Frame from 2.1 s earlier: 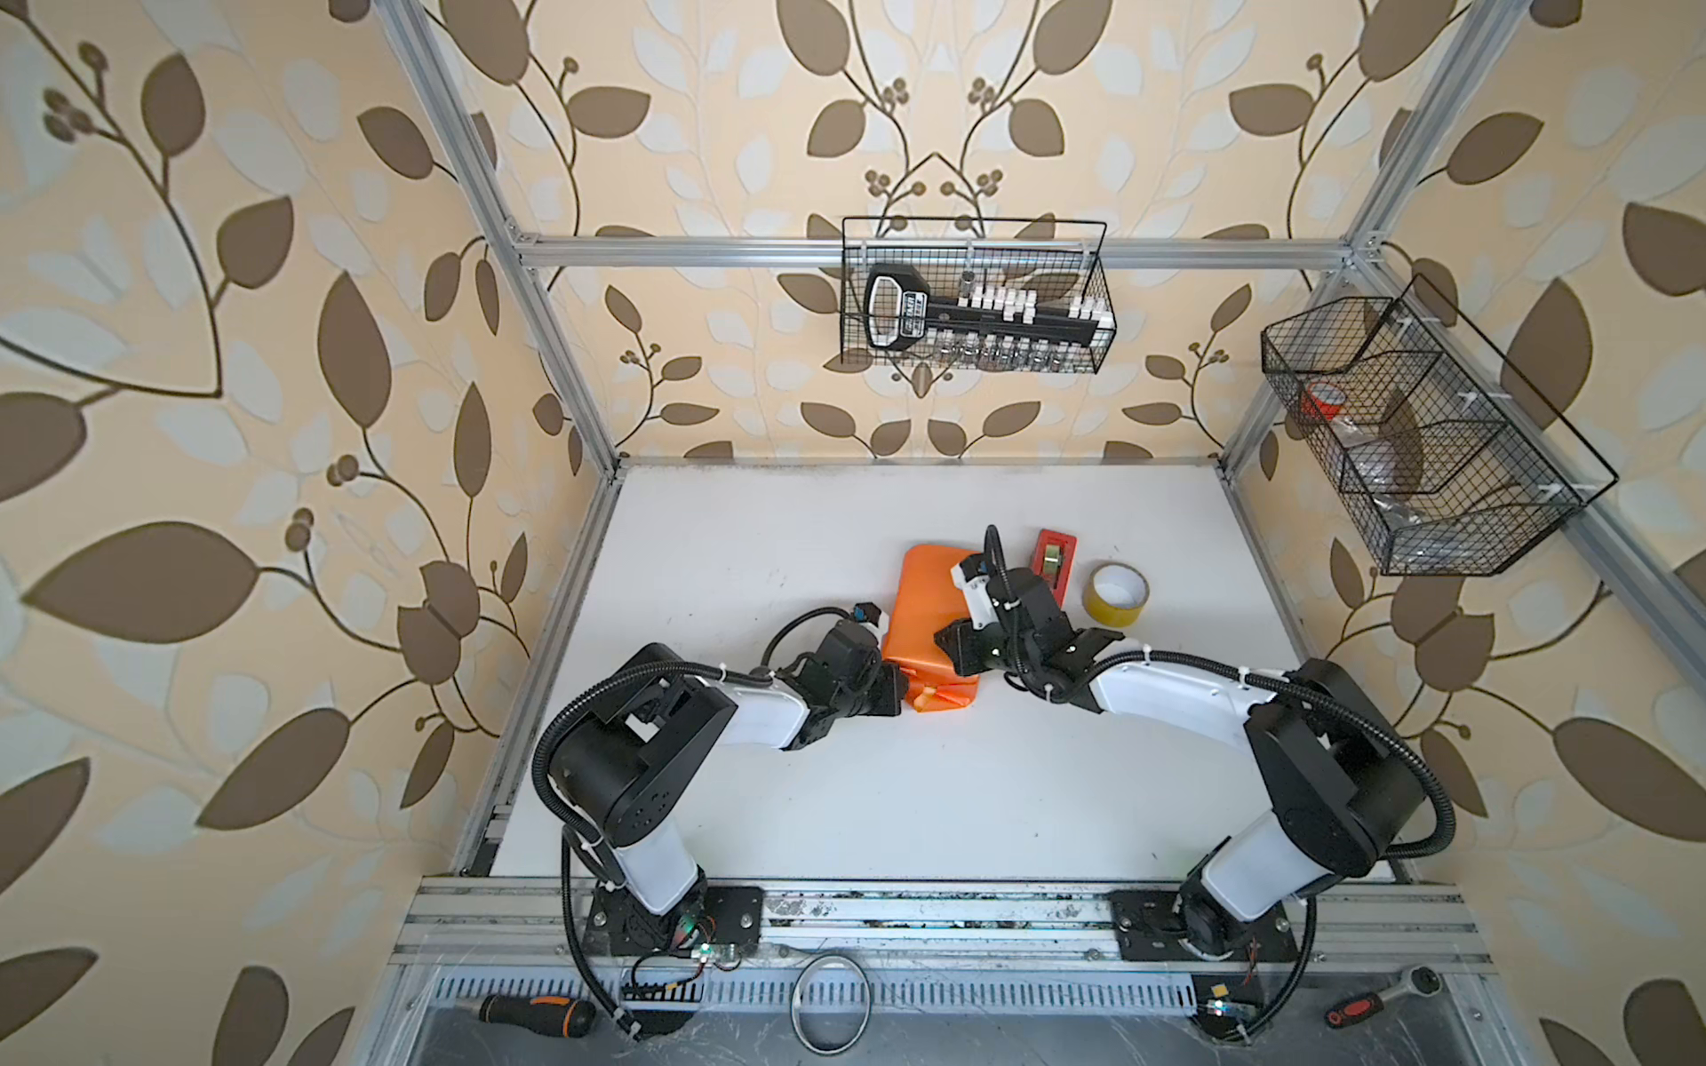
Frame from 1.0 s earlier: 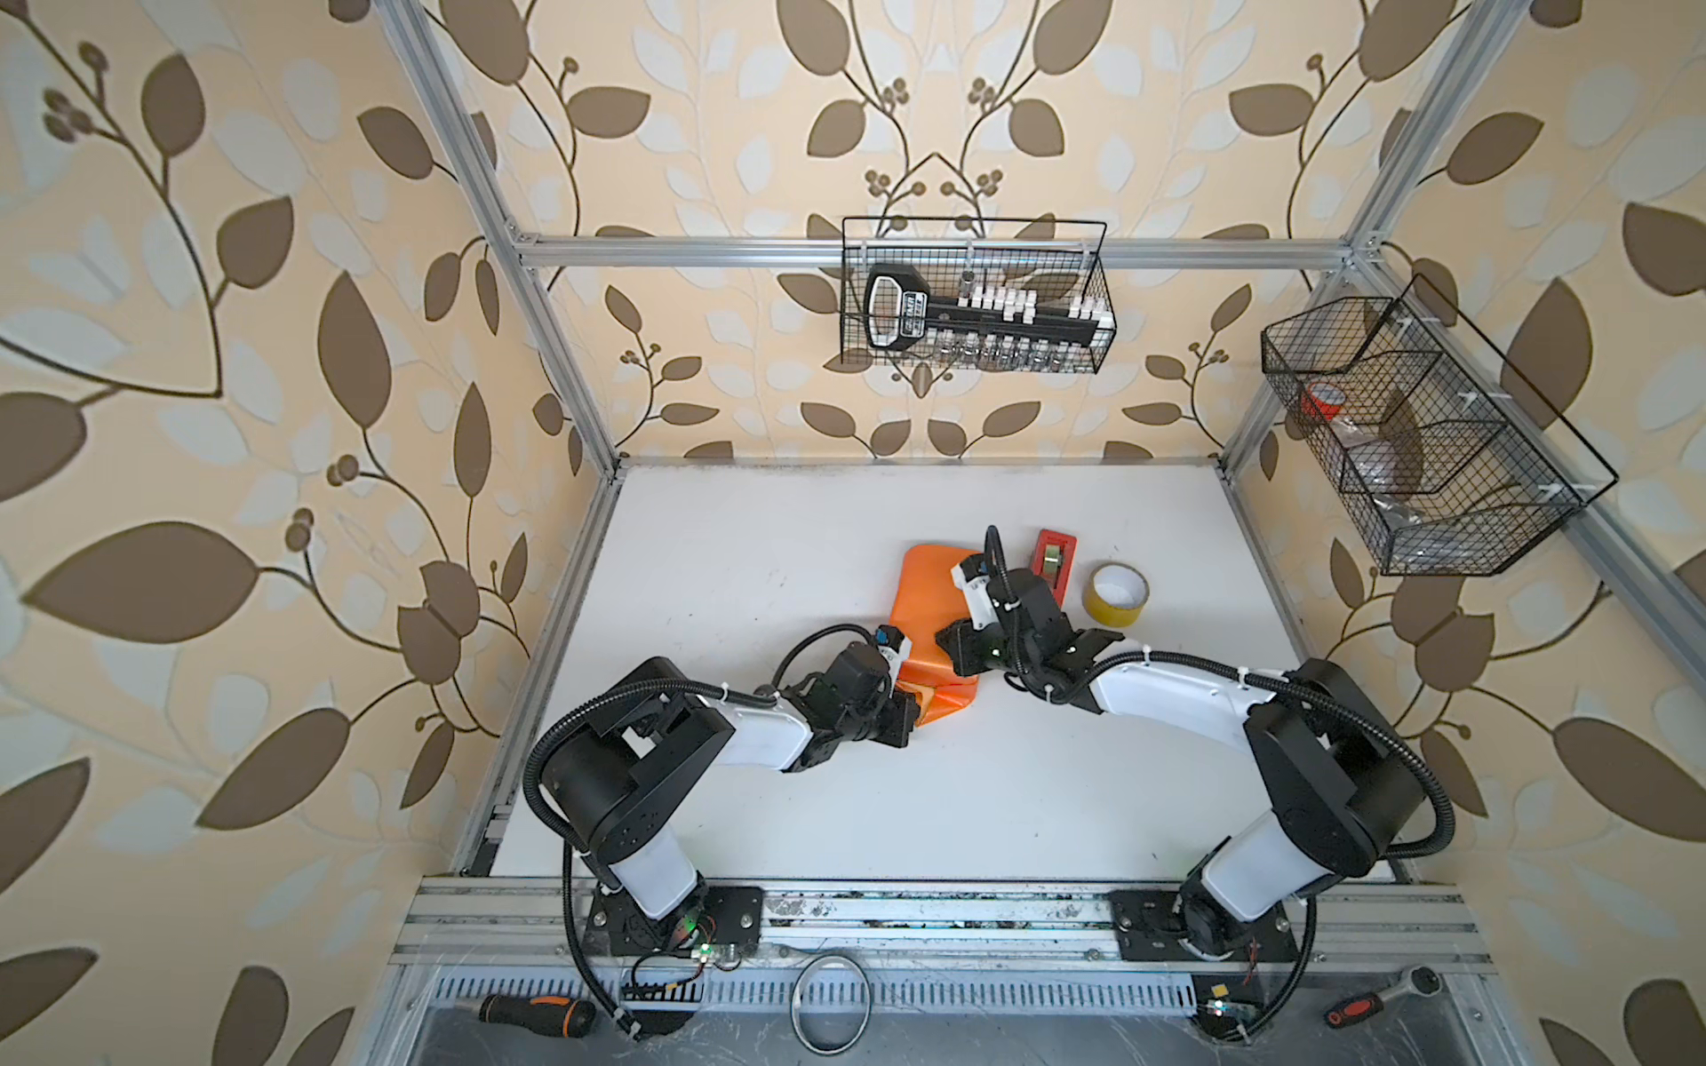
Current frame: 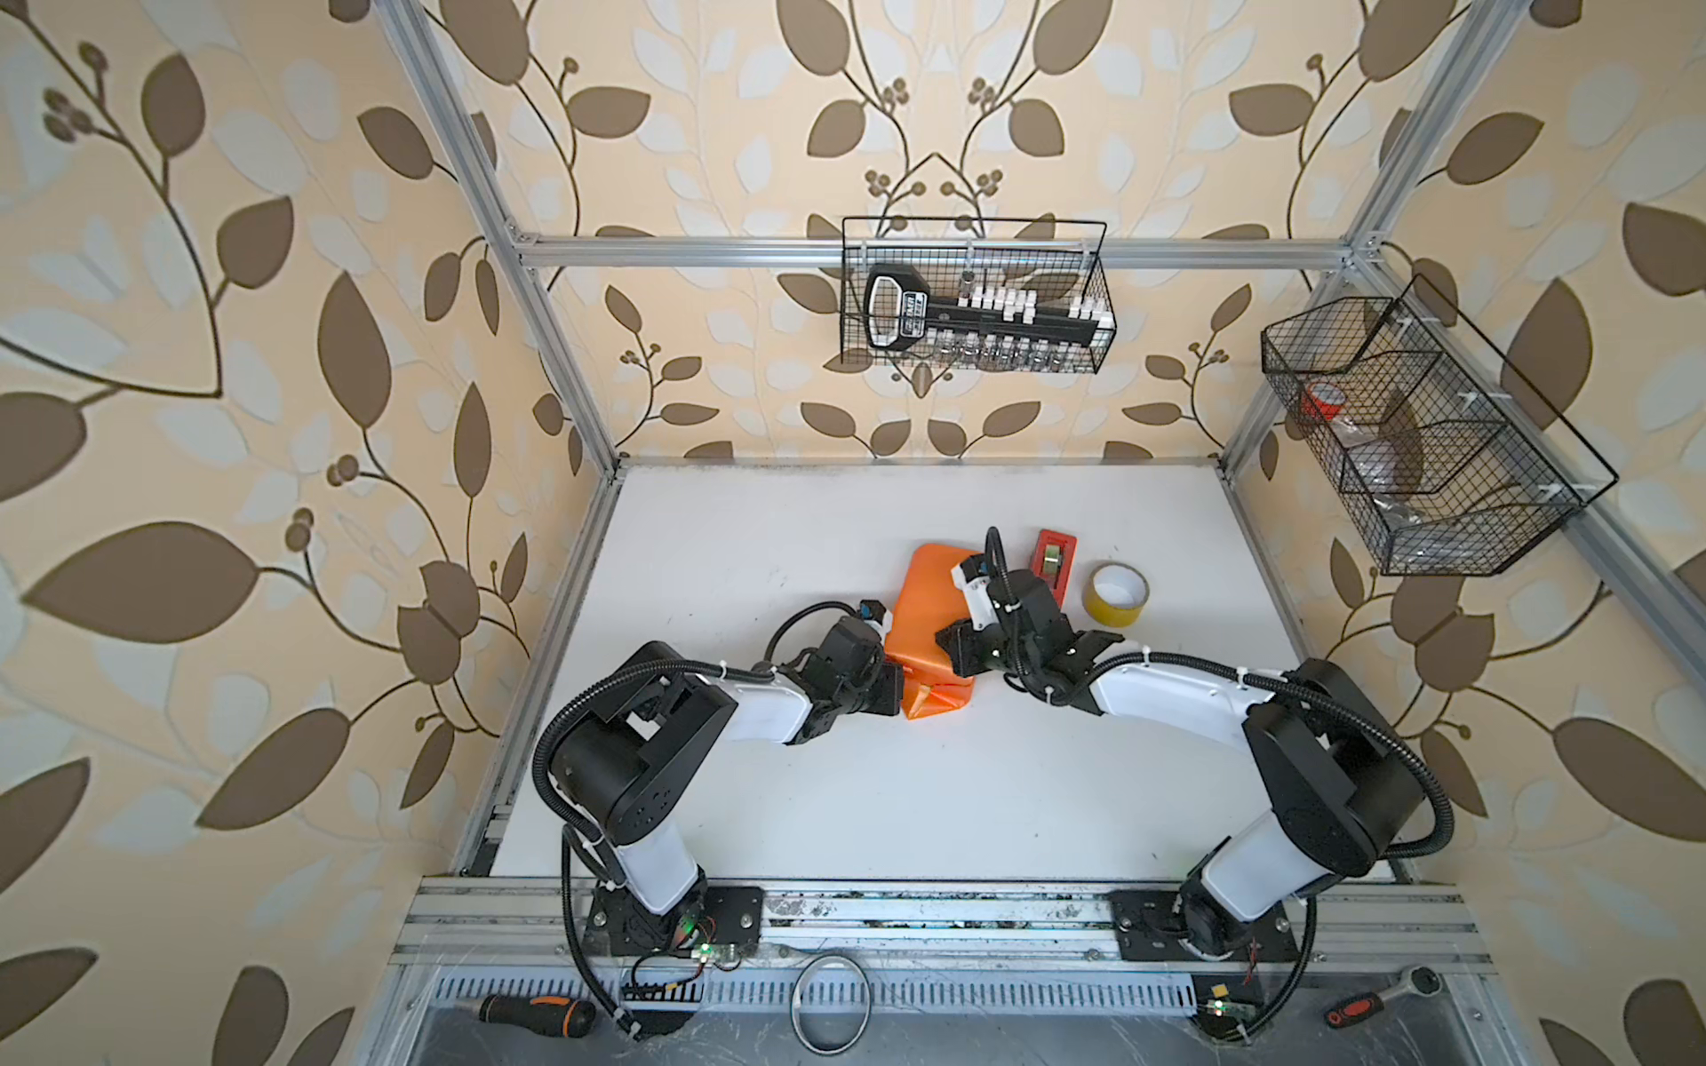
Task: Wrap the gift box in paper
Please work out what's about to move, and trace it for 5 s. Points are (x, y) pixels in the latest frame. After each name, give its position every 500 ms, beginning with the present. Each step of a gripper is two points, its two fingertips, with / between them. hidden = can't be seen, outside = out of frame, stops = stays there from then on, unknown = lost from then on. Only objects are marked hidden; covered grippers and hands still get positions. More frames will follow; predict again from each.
left gripper: (904, 677)/(898, 704) (890, 674)/(885, 704) (896, 672)/(890, 704) (902, 682)/(894, 715) (913, 699)/(901, 734) (907, 688)/(895, 721) (885, 648)/(877, 680) (914, 616)/(912, 634) (922, 669)/(922, 690) (930, 689)/(913, 722) (932, 693)/(921, 730)
right gripper: (936, 634)/(952, 664) (936, 634)/(952, 664) (936, 634)/(952, 664) (936, 634)/(952, 664) (936, 634)/(952, 664) (939, 637)/(957, 666) (946, 642)/(968, 672) (973, 658)/(989, 682) (981, 634)/(1000, 656) (1002, 651)/(1021, 677) (1002, 688)/(1024, 715)

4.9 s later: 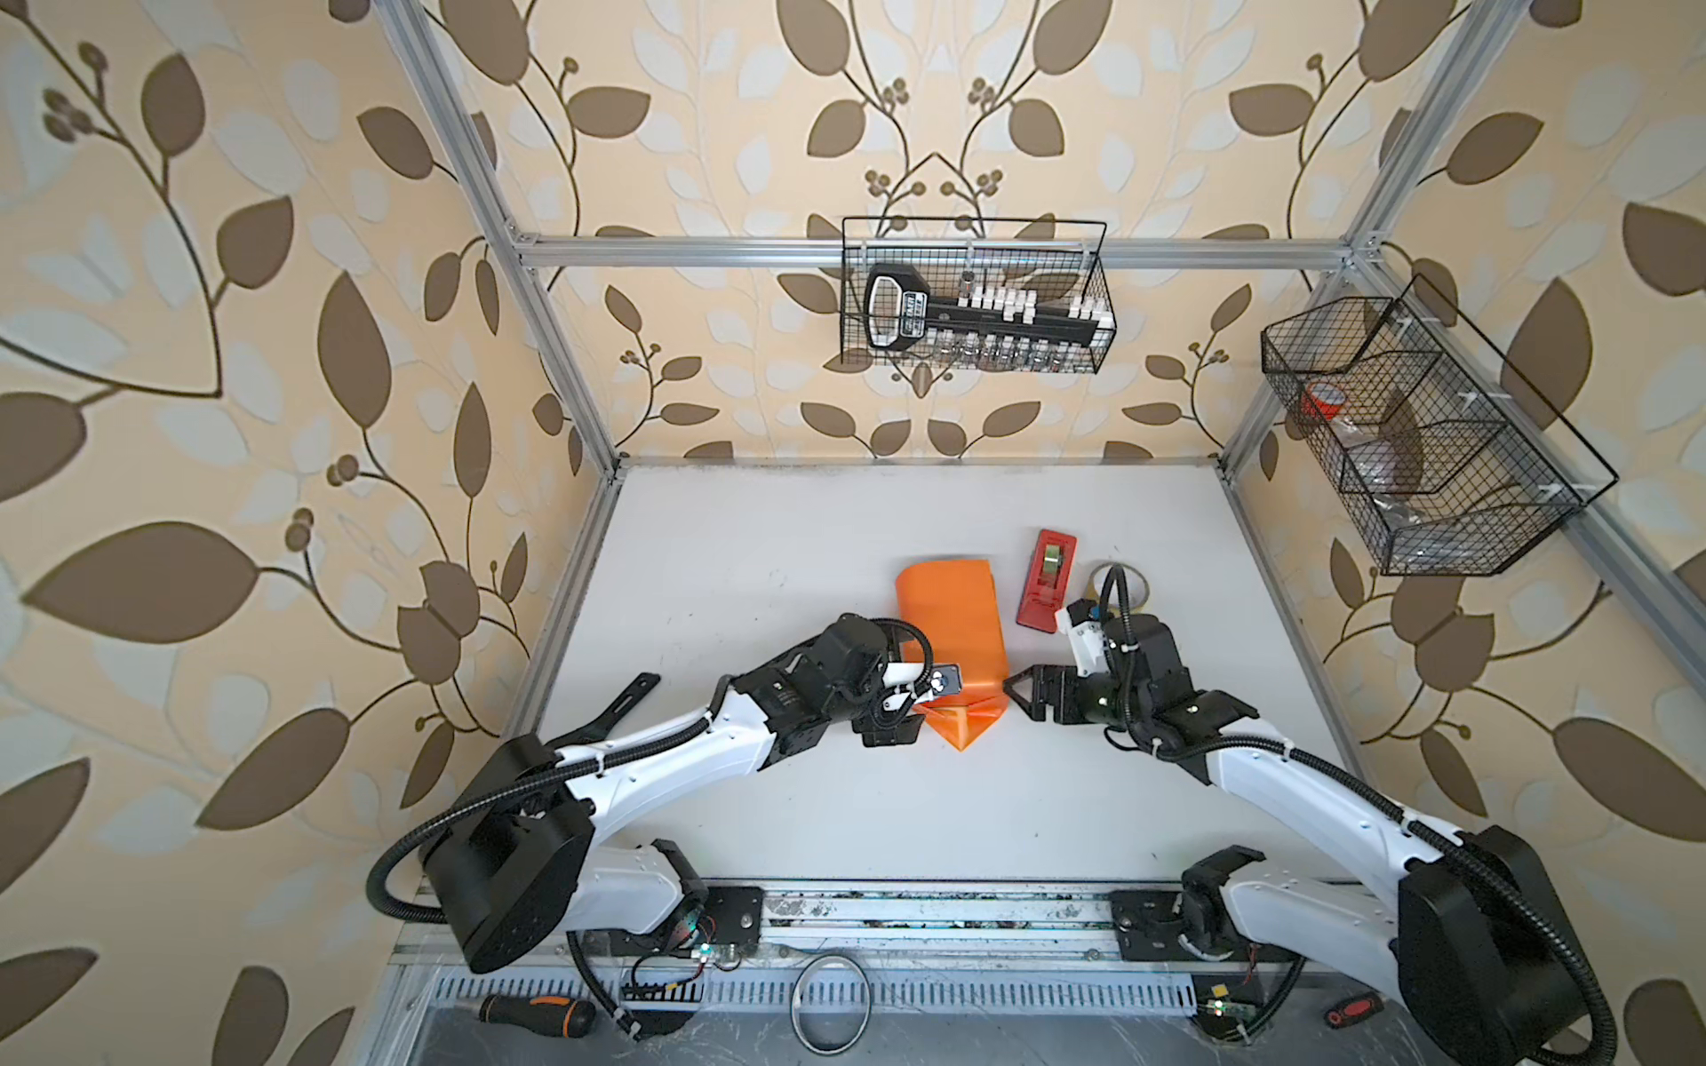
left gripper: (930, 696)/(920, 730) (938, 685)/(925, 730) (948, 675)/(933, 719) (954, 669)/(939, 712) (954, 669)/(941, 714) (949, 674)/(936, 721) (942, 703)/(929, 751) (949, 725)/(930, 776) (957, 714)/(942, 764) stops
right gripper: (1002, 685)/(1024, 712) (1000, 701)/(1024, 728) (990, 724)/(1012, 751) (979, 736)/(1000, 764) (967, 731)/(986, 760) (972, 727)/(978, 758) (980, 721)/(978, 755) (981, 717)/(981, 752) (989, 713)/(991, 747) stops

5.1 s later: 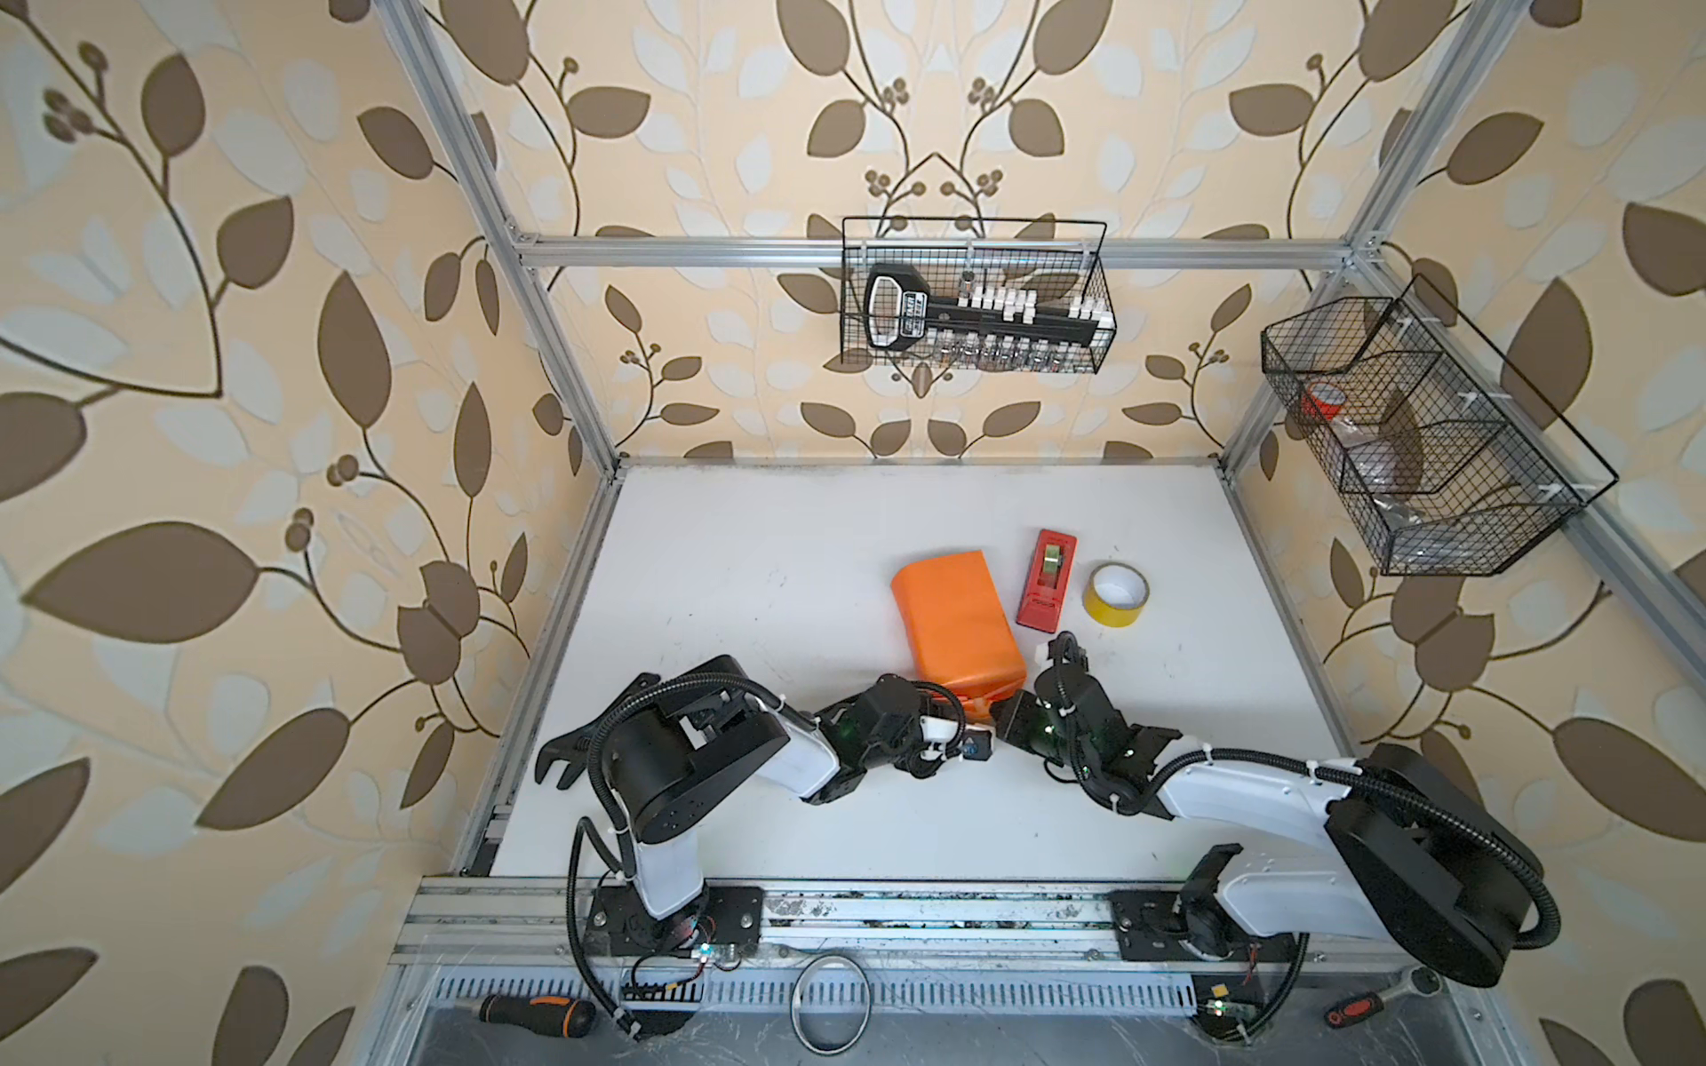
left gripper: (960, 706)/(949, 760) (965, 704)/(954, 757) (970, 706)/(954, 757) (967, 705)/(953, 754) (963, 704)/(950, 752) (947, 697)/(947, 748) (932, 691)/(943, 748) stops
right gripper: (994, 709)/(1002, 738) (994, 709)/(1002, 738) (994, 709)/(1005, 738) (996, 696)/(1011, 725) (996, 665)/(1014, 696) (985, 642)/(1002, 675) (978, 647)/(994, 679) (976, 649)/(993, 681) (975, 652)/(994, 684) (981, 672)/(1004, 706) (983, 705)/(1015, 744)

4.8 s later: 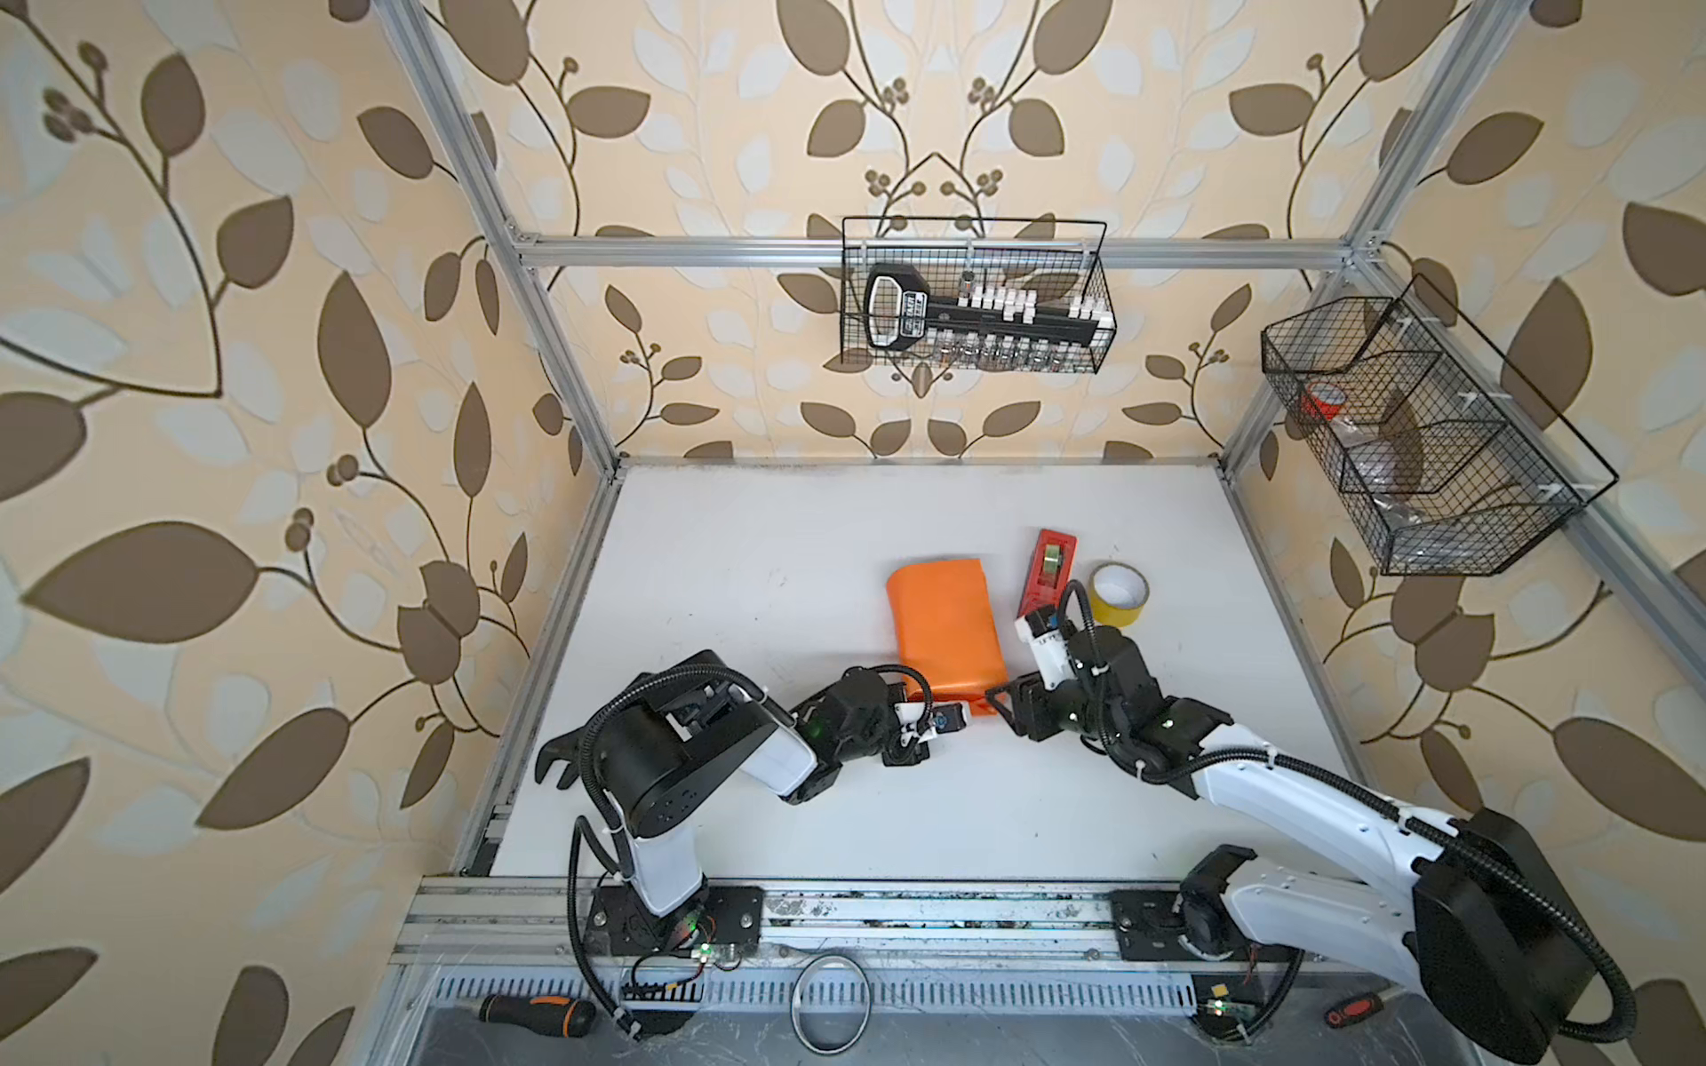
right gripper: (986, 696)/(1016, 733) (978, 720)/(1013, 760) (975, 714)/(996, 755) (969, 714)/(991, 757) (965, 712)/(992, 755) (978, 698)/(1009, 744) (992, 685)/(1026, 733) (984, 642)/(1002, 685) (986, 645)/(1008, 690) (978, 682)/(1005, 725) (960, 702)/(989, 747)

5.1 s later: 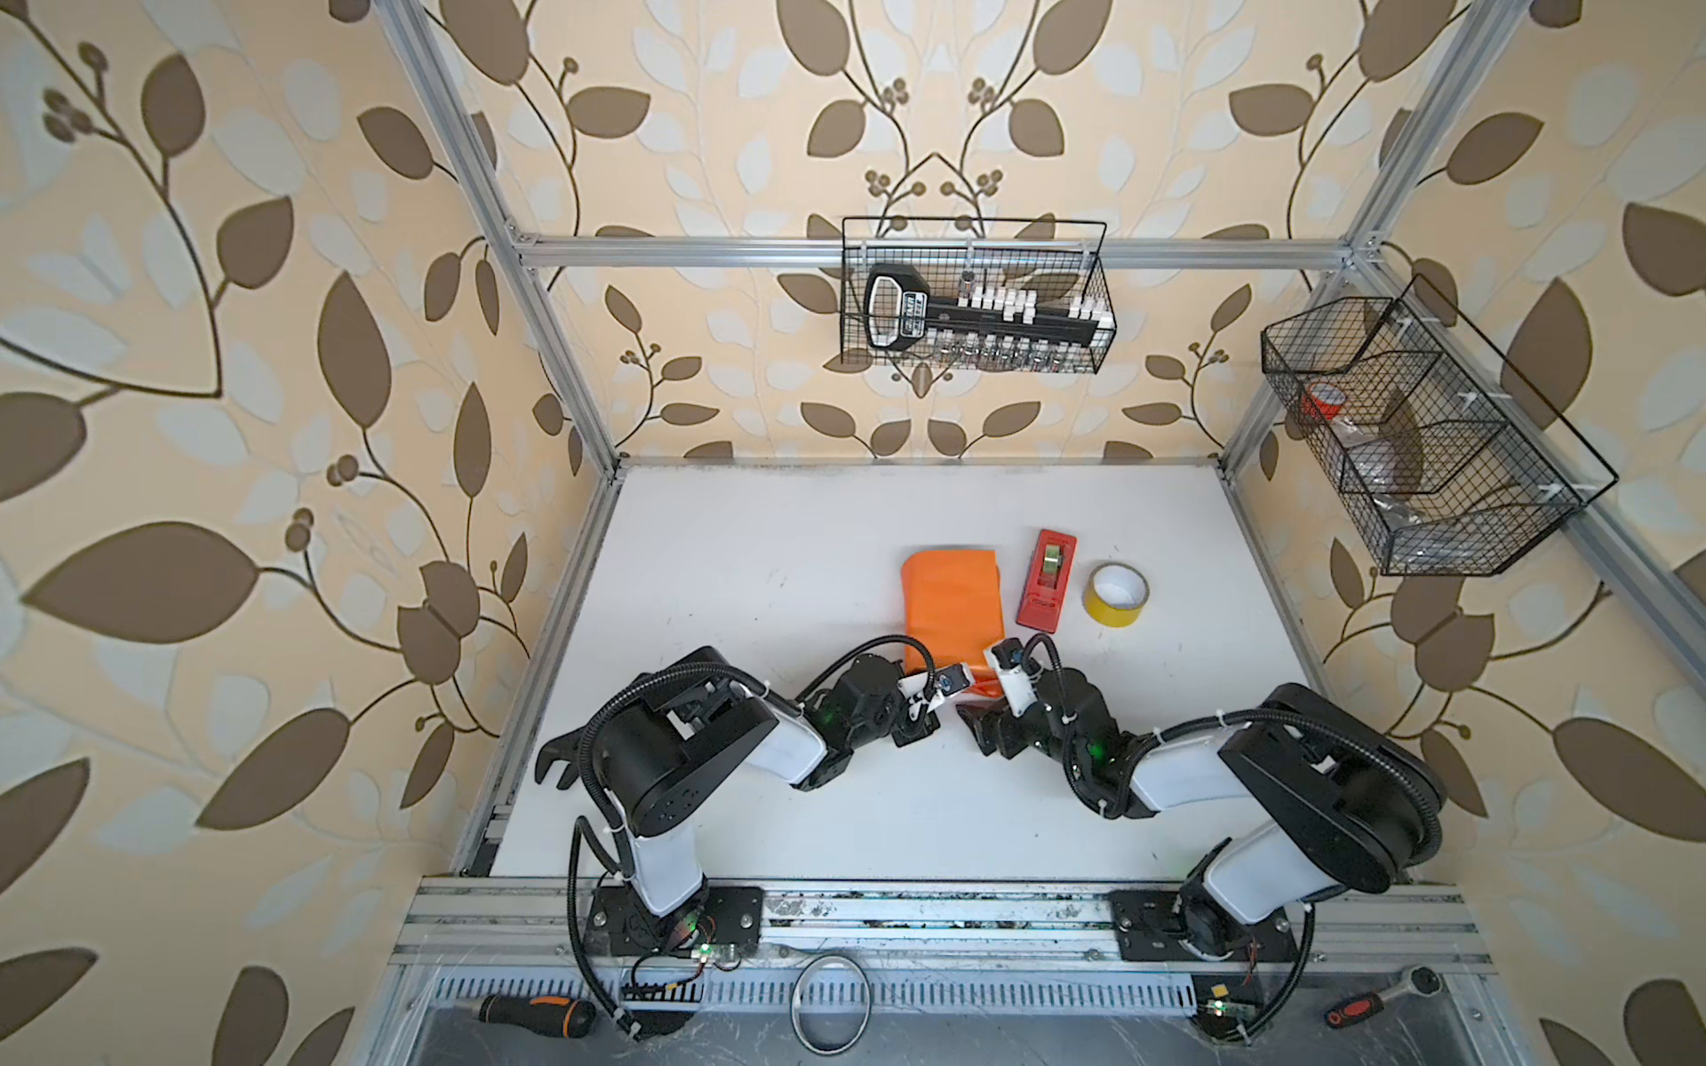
left gripper: (912, 669)/(941, 722) (912, 667)/(941, 722) (917, 664)/(942, 720) (926, 659)/(945, 717) (931, 650)/(944, 712) (924, 628)/(933, 702) (929, 622)/(932, 697) stops
right gripper: (957, 706)/(986, 752) (963, 693)/(986, 738) (967, 687)/(987, 732) (970, 686)/(988, 731) (972, 684)/(989, 730) (968, 682)/(989, 730) (968, 682)/(989, 730) (968, 682)/(989, 730) (968, 682)/(989, 730) (968, 679)/(990, 730) (979, 672)/(1005, 723)

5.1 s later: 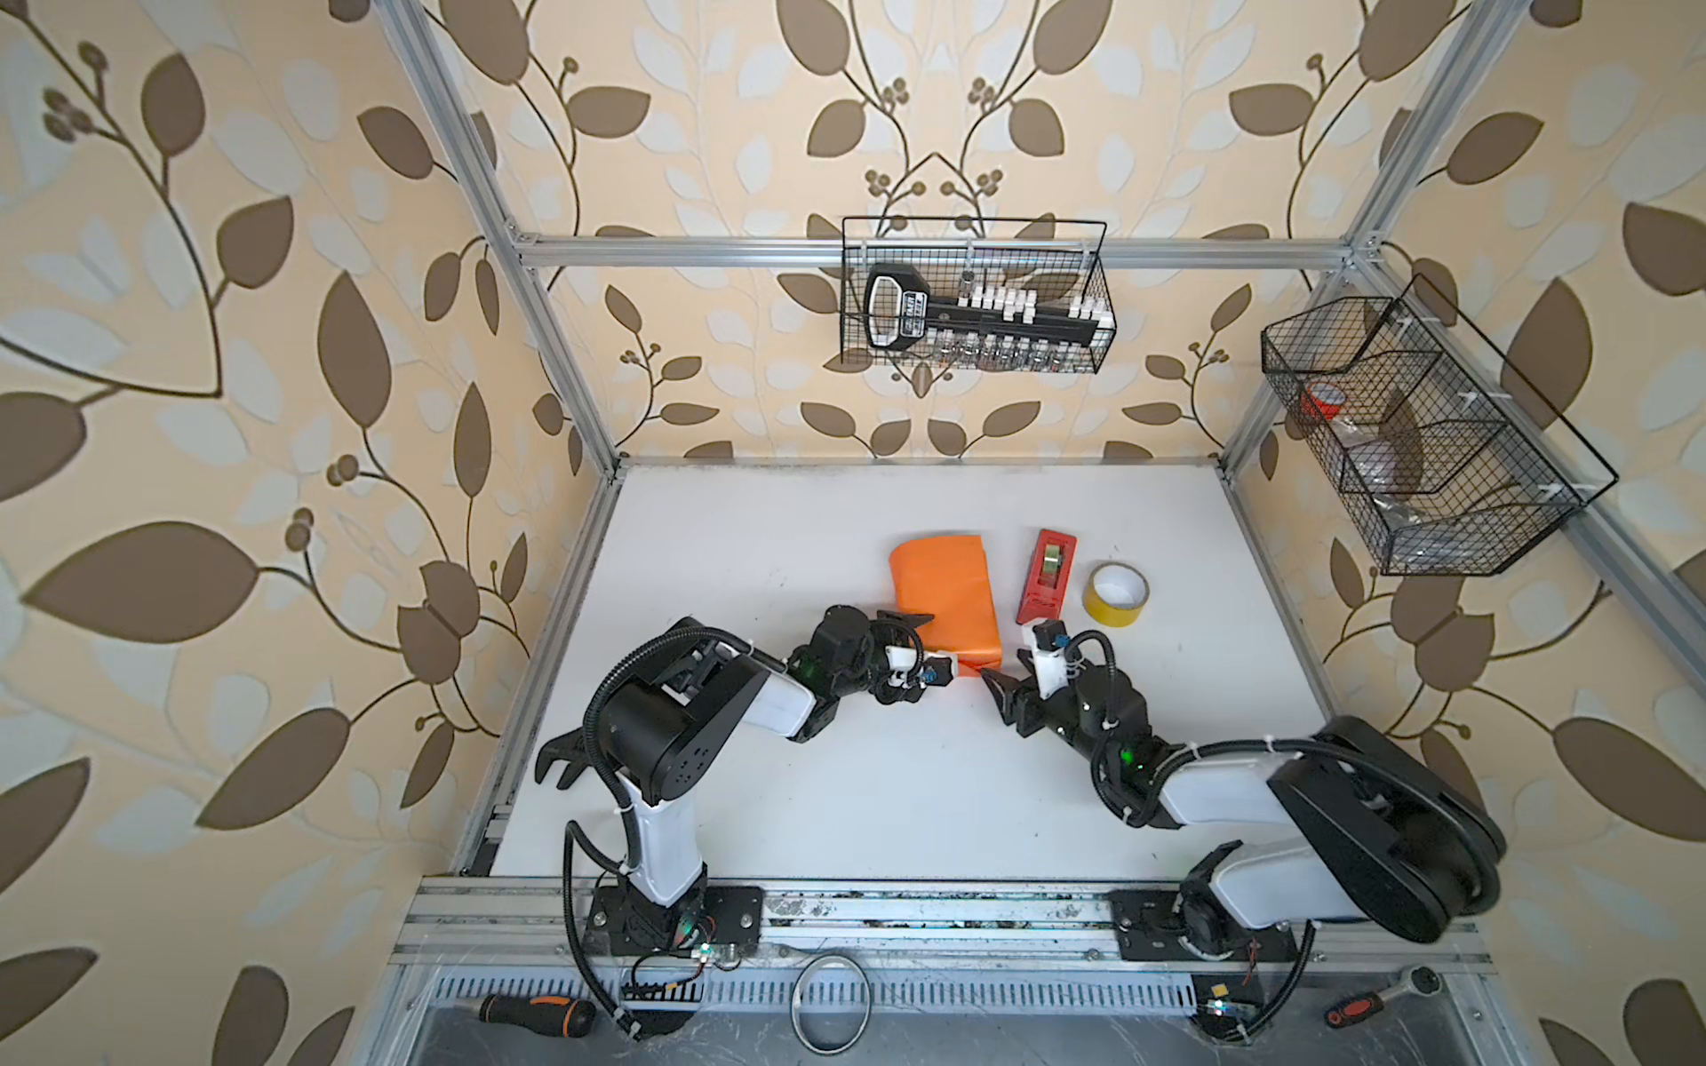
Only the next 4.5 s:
right gripper: (981, 672)/(1008, 722) (1053, 594)/(1070, 640) (1052, 586)/(1069, 621) (1045, 582)/(1063, 608) (1041, 581)/(1061, 602) (1040, 580)/(1061, 601) (1040, 578)/(1057, 597) (1030, 612)/(1048, 631) (1034, 629)/(1048, 642) (1039, 629)/(1049, 641)

